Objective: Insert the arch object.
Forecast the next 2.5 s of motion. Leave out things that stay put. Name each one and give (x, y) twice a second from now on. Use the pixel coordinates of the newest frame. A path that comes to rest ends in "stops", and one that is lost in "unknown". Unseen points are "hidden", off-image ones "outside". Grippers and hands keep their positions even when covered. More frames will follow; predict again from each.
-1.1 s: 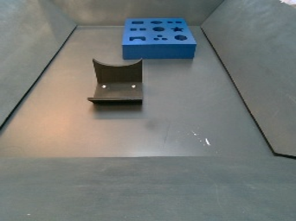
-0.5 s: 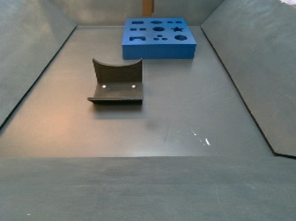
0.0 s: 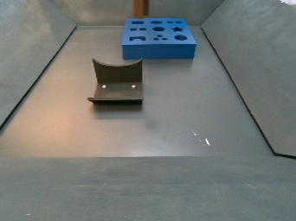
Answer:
brown arch peg: (141, 7) (141, 10) (143, 13) (144, 17) (140, 18) (136, 19)

